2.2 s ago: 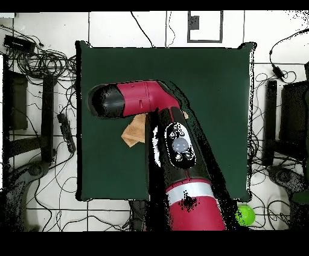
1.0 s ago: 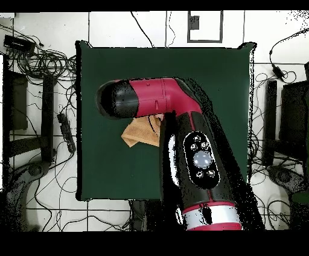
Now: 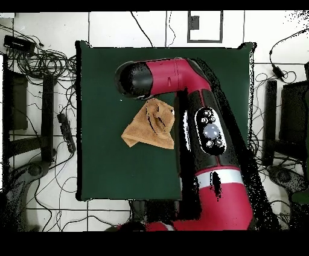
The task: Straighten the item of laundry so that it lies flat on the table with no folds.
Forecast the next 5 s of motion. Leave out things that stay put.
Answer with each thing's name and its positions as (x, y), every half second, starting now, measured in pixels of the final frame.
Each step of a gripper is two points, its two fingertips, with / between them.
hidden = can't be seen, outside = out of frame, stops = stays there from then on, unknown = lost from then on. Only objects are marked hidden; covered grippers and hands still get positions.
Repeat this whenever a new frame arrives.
gripper: (138, 81)/(148, 77) (143, 83)/(152, 78) (144, 84)/(152, 78) (146, 84)/(154, 78) (150, 74)/(159, 67) (153, 66)/(162, 59) (160, 69)/(169, 62) (172, 69)/(183, 62) (191, 66)/(202, 59) (209, 65)/(222, 58) (204, 71)/(216, 65)

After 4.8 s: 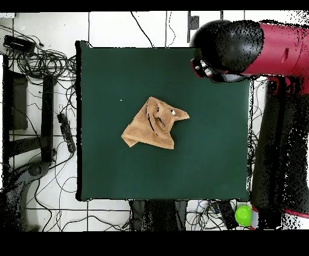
tan towel: (153, 125) (153, 125) (153, 125) (153, 125) (153, 125) (153, 125) (152, 125) (152, 124) (152, 122) (152, 121) (154, 119)
gripper: (208, 67)/(221, 60) (198, 78)/(210, 72) (187, 86)/(197, 80) (174, 97)/(184, 91) (163, 105)/(172, 99) (155, 106)/(164, 100) (148, 116)/(156, 110) (147, 113)/(155, 108) (151, 105)/(152, 105) (152, 104)/(152, 104) (153, 101)/(153, 101)

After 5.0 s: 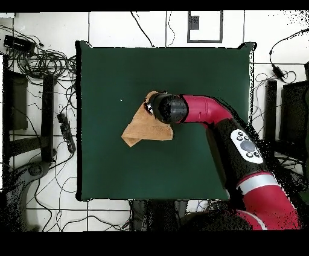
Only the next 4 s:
tan towel: (154, 119) (160, 110) (168, 99) (174, 91) (173, 88) (169, 90) (166, 95) stops
gripper: (153, 101)/(153, 101) (161, 92)/(161, 92) (170, 80)/(170, 80) (175, 71)/(175, 71) (173, 69)/(173, 69) (169, 71)/(169, 71) (166, 78)/(166, 78) (168, 82)/(168, 82) (172, 82)/(172, 82)

